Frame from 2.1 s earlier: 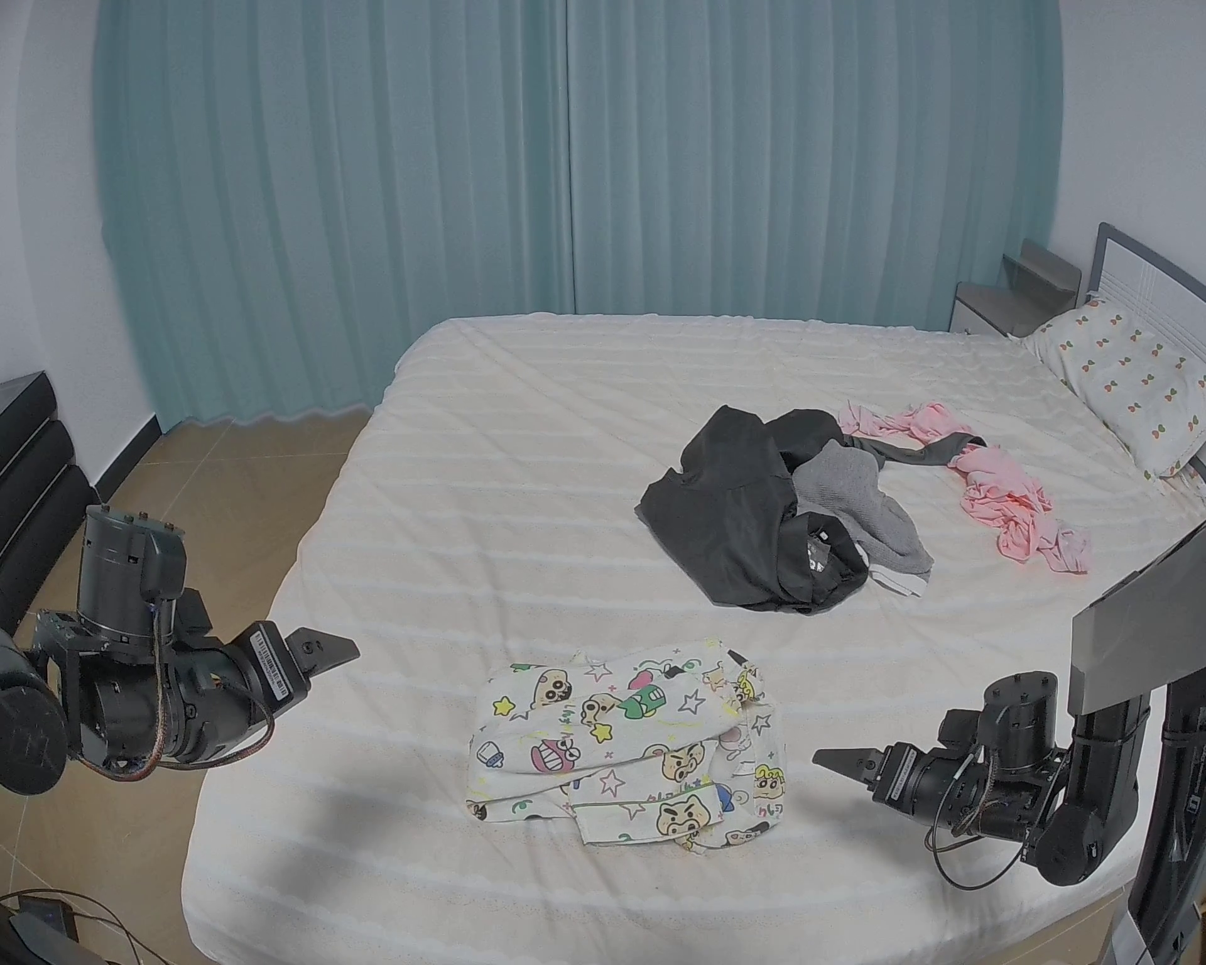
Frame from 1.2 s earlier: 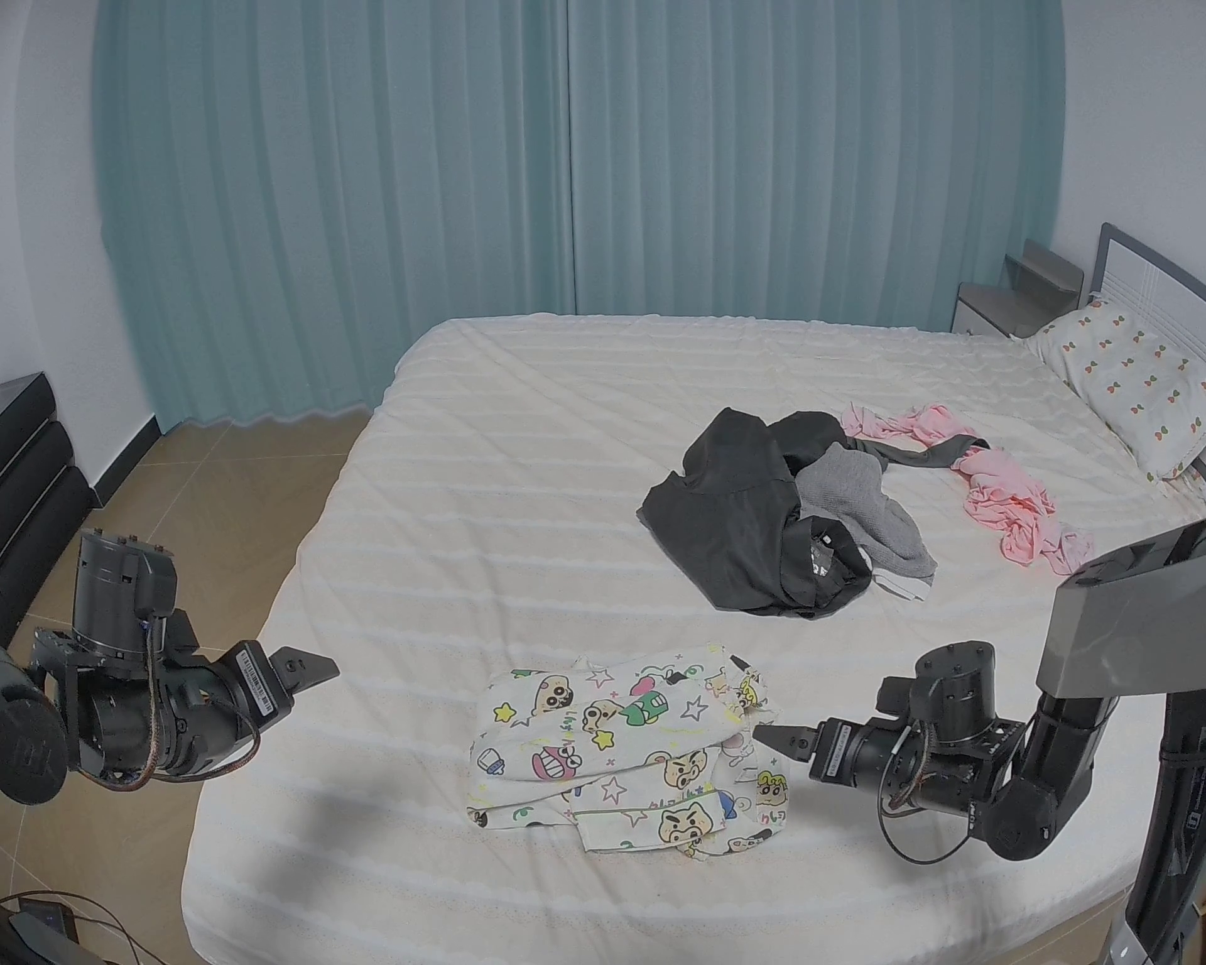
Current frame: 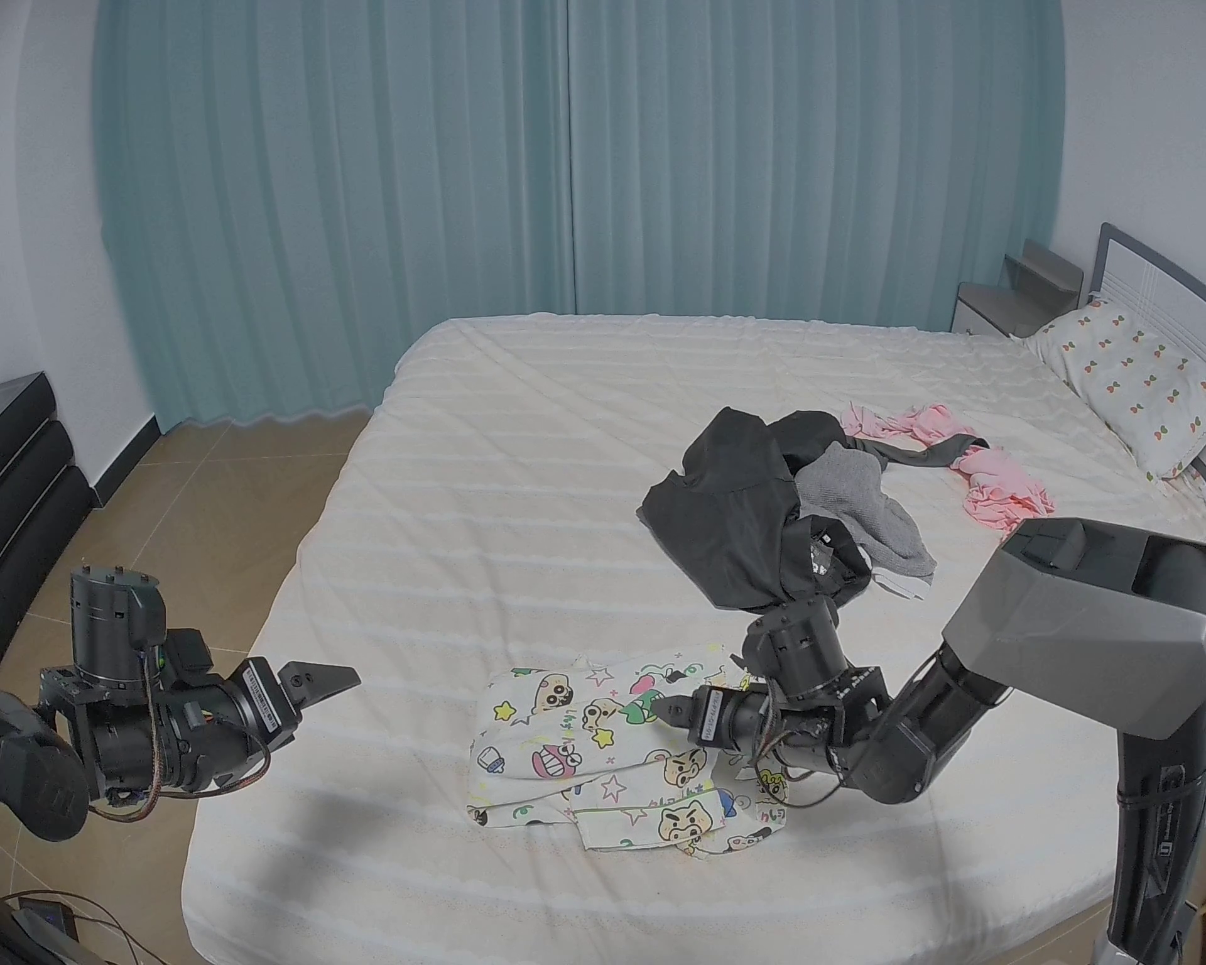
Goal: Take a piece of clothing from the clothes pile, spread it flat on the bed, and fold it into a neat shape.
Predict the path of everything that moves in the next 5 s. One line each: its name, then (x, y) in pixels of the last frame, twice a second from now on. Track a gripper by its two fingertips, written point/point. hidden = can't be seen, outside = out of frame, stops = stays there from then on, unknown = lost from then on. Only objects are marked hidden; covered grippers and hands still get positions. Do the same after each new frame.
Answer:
robot's left gripper: (290, 738)/(353, 684) (294, 758)/(355, 706) (294, 763)/(355, 710) (291, 760)/(350, 707) (290, 764)/(349, 711) stops
robot's right gripper: (657, 692)/(740, 707) (649, 674)/(731, 686) (691, 699)/(695, 699) (724, 722)/(728, 722) (741, 768)/(745, 768) (754, 792)/(758, 792) (693, 722)/(770, 725) (665, 731)/(742, 732) (665, 746)/(711, 745) (717, 766)/(720, 766) (738, 812)/(741, 811)

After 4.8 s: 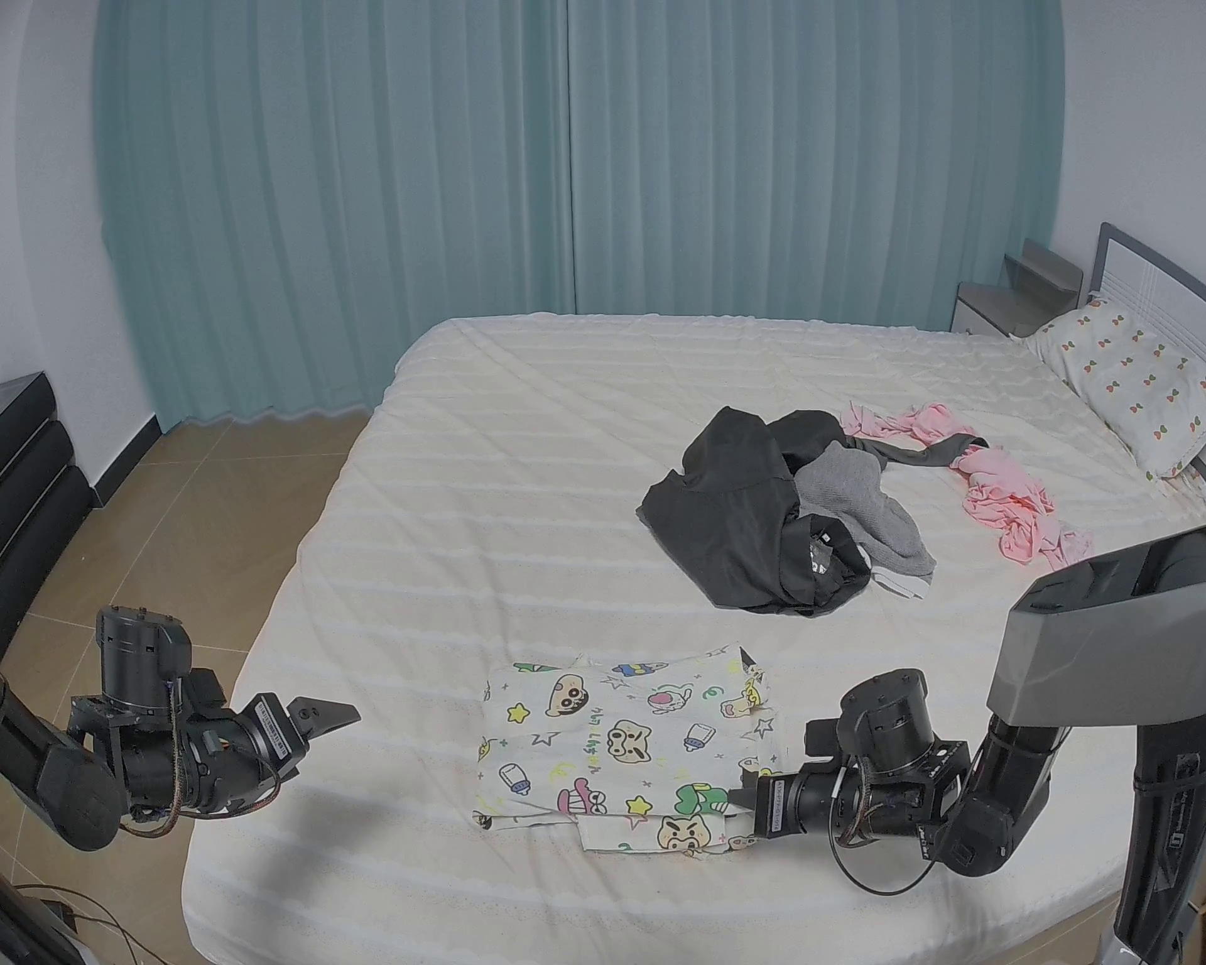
robot's left gripper: (295, 770)/(354, 718) (295, 771)/(354, 719) (295, 771)/(355, 719) (296, 771)/(355, 719) (298, 770)/(357, 718) (300, 772)/(358, 722) (301, 774)/(359, 725) (300, 774)/(359, 724) (301, 774)/(359, 725) (302, 775)/(360, 726) (334, 747)/(403, 703)
robot's right gripper: (733, 795)/(736, 794) (758, 810)/(761, 809) (725, 793)/(797, 786) (705, 712)/(771, 724) (690, 710)/(754, 724) (683, 708)/(747, 723) (720, 722)/(723, 723) (745, 711)/(748, 711) (773, 709)/(776, 710) (772, 709)/(780, 712) (746, 709)/(810, 727)

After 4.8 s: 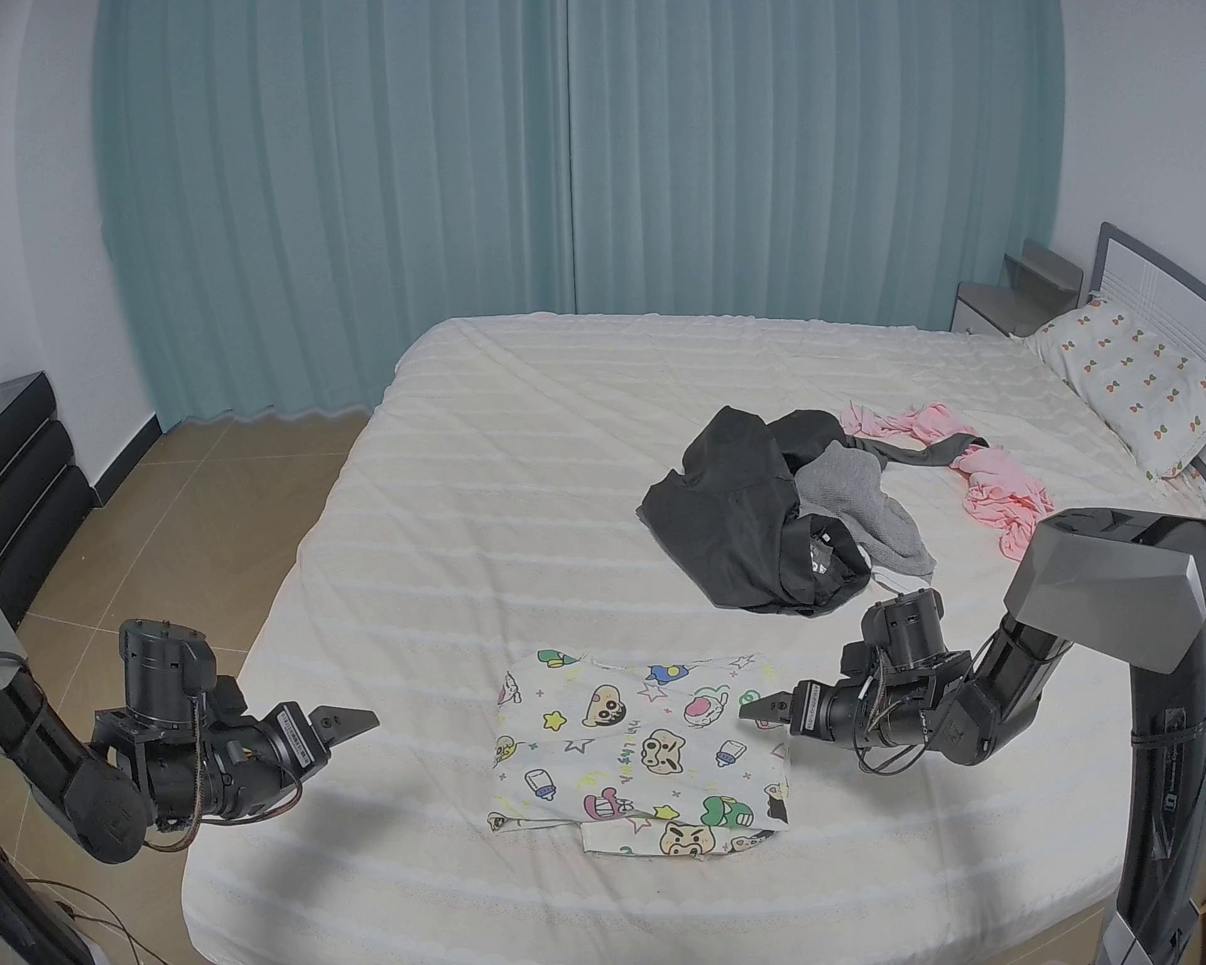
white cartoon-print garment: (644, 754) (644, 754) (644, 754) (644, 754) (643, 753) (646, 751) (654, 749) (667, 743) (695, 737) (714, 735) (705, 752)
robot's left gripper: (314, 769)/(377, 722) (375, 723)/(451, 690) (457, 719)/(532, 707) (492, 727)/(568, 722) (543, 735)/(547, 735) (563, 722)/(568, 721) (569, 708)/(573, 707) (586, 705)/(591, 703) (614, 709)/(619, 707) (635, 715)/(640, 714) (632, 724)/(637, 722)
robot's right gripper: (742, 711)/(805, 729) (747, 721)/(813, 735) (717, 739)/(786, 747) (708, 740)/(776, 748) (724, 734)/(728, 735) (726, 714)/(731, 716) (740, 701)/(744, 703) (751, 697)/(755, 698) (778, 688)/(782, 690) (793, 681)/(797, 682) (792, 705)/(796, 706)

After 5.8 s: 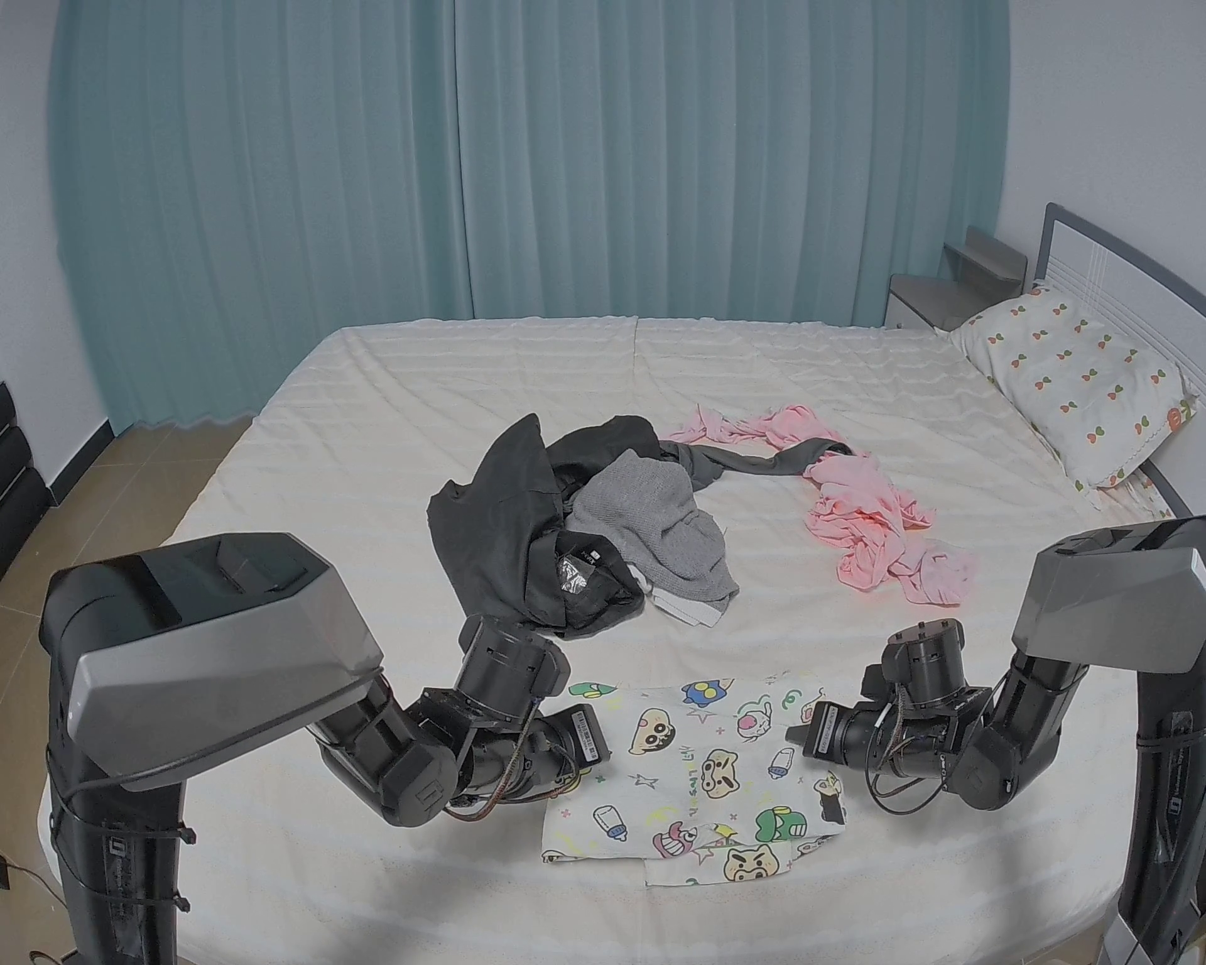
robot's left gripper: (581, 747)/(586, 746) (531, 771)/(613, 740) (499, 776)/(584, 761) (542, 759)/(624, 738) (549, 808)/(637, 809) (536, 754)/(624, 740) (558, 685)/(634, 651) (556, 698)/(632, 671) (493, 623)/(569, 584) (331, 553)/(417, 500) (144, 651)/(231, 606)
robot's right gripper: (794, 731)/(798, 732) (774, 724)/(836, 740) (805, 711)/(870, 715) (751, 751)/(819, 746) (745, 840)/(815, 820) (765, 766)/(837, 751) (733, 689)/(805, 687) (747, 707)/(817, 710) (795, 654)/(865, 664) (880, 602)/(952, 617) (1000, 614)/(1072, 620)

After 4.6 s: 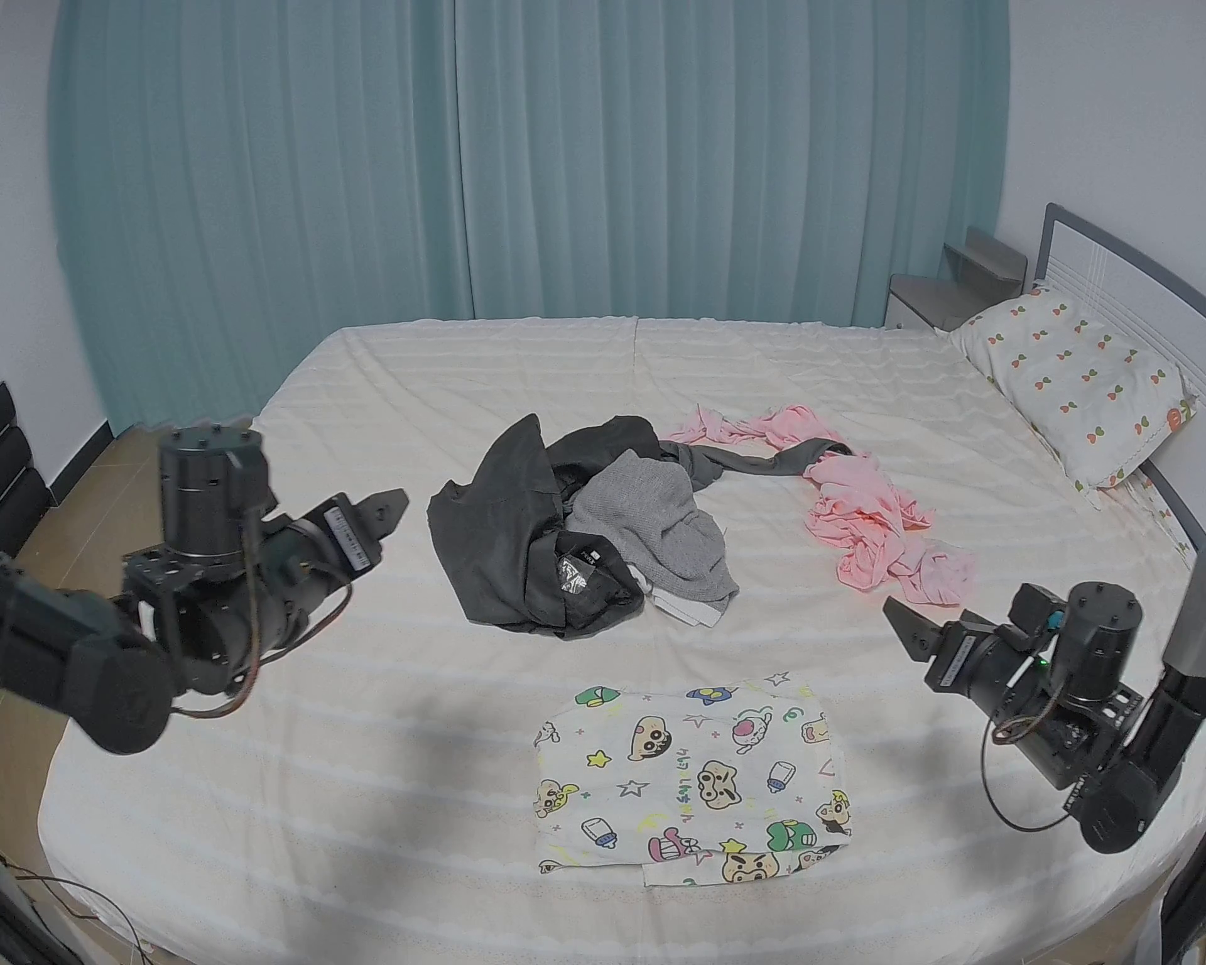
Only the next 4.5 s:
robot's left gripper: (291, 561)/(379, 507) (115, 667)/(198, 624) (19, 753)/(80, 725) outside/(39, 796) outside/(11, 778) (29, 781)/(108, 810) (94, 807)/(184, 881) (52, 801)/(137, 844) stops
robot's right gripper: (903, 600)/(975, 614) (1020, 638)/(1092, 639) (1147, 689)/outside (1162, 761)/outside (1113, 820)/(1189, 756) (1124, 807)/(1190, 764) (1094, 845)/(1177, 773) (1127, 805)/(1200, 757) (1106, 829)/(1167, 779) (1086, 857)/(1151, 789)

